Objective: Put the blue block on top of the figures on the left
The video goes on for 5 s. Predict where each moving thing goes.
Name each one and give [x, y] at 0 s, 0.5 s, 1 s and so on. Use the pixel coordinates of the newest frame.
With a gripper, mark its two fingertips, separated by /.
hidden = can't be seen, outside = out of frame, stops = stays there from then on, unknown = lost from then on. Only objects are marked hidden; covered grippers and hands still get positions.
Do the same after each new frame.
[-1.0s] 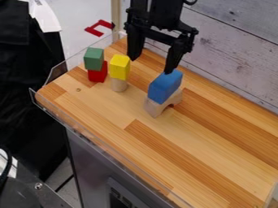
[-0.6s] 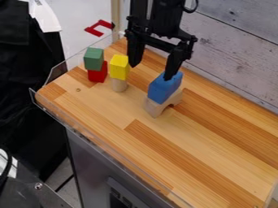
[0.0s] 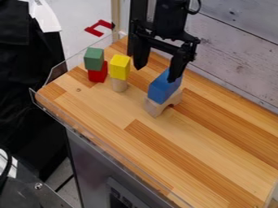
blue rectangular block: [165, 86] [165, 86] [165, 86] [165, 84] [165, 79] [158, 62] [151, 45] [142, 39] [132, 41] [122, 43] [115, 46]
black robot gripper: [138, 69]/[171, 82] [141, 74]/[173, 86] [141, 80]/[172, 92] [144, 83]/[172, 94] [149, 83]/[171, 92] [141, 71]/[167, 72] [134, 59]/[163, 53] [128, 55]/[156, 45] [124, 56]/[146, 44] [119, 56]/[136, 44] [117, 58]/[129, 45]

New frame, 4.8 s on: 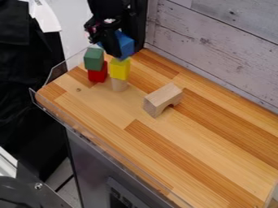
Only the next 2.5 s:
blue rectangular block: [116, 45] [113, 48] [107, 46] [103, 49] stops
black robot gripper: [117, 57]/[130, 43] [116, 60]/[128, 46] [112, 59]/[123, 45] [106, 60]/[124, 45] [105, 44]/[125, 31] [104, 31]/[126, 19]

